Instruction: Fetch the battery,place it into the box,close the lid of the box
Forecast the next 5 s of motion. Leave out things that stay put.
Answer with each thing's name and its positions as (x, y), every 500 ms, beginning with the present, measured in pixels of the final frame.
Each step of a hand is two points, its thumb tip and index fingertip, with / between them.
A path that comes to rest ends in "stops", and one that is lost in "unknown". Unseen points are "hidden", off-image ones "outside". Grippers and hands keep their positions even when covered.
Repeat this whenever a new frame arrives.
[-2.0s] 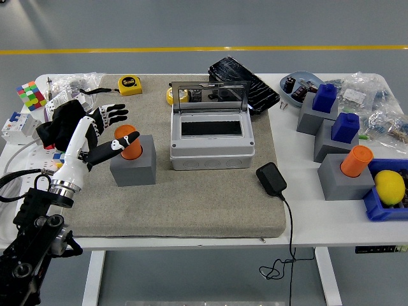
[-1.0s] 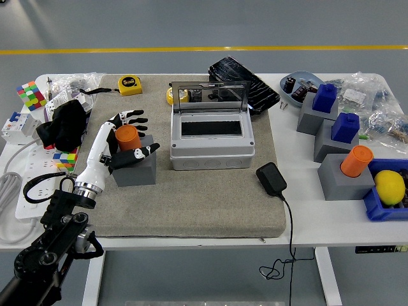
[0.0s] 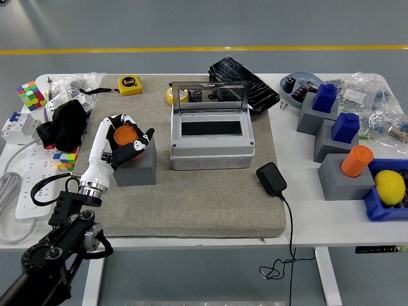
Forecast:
orange cylindrical battery: (129, 143) (159, 126) (196, 124) (202, 124) (192, 118) (198, 118) (201, 127) (203, 129) stops
transparent hinged box lid: (210, 96) (210, 96) (210, 96) (210, 96) (210, 96) (210, 97) (210, 98) (210, 99) (210, 100) (212, 106) (212, 122)
black and white robot hand: (152, 131)/(137, 128) (188, 121)/(173, 116) (226, 131)/(217, 114) (230, 141)/(226, 116) (221, 135)/(215, 109) (228, 135)/(225, 104) (234, 135)/(241, 93) (247, 123)/(246, 74) (229, 111)/(222, 70) (242, 127)/(235, 92) (246, 147)/(239, 115)

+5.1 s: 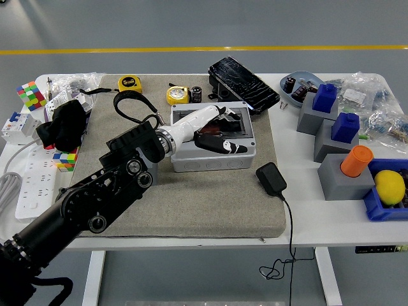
black and white robot hand: (246, 150)/(239, 118) (230, 115)/(222, 82) (158, 85)/(154, 59) (94, 75)/(94, 59) (80, 75)/(78, 59) (85, 80)/(81, 64) (90, 82)/(86, 67) (93, 84)/(88, 69) (96, 86)/(91, 71) (98, 87)/(93, 71) (99, 88)/(94, 72)

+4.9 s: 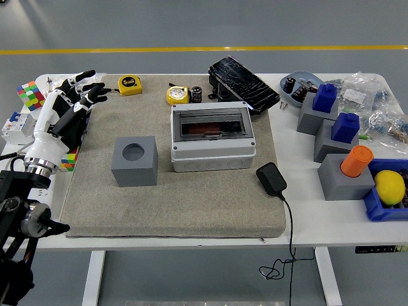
black and white robot hand: (99, 88)/(94, 72) (97, 88)/(92, 73) (87, 84)/(82, 68) (90, 85)/(85, 70) (93, 87)/(87, 72) (93, 86)/(88, 72) (94, 86)/(89, 71) (93, 86)/(88, 71) (93, 86)/(88, 71) (95, 86)/(90, 71) (99, 87)/(93, 71)

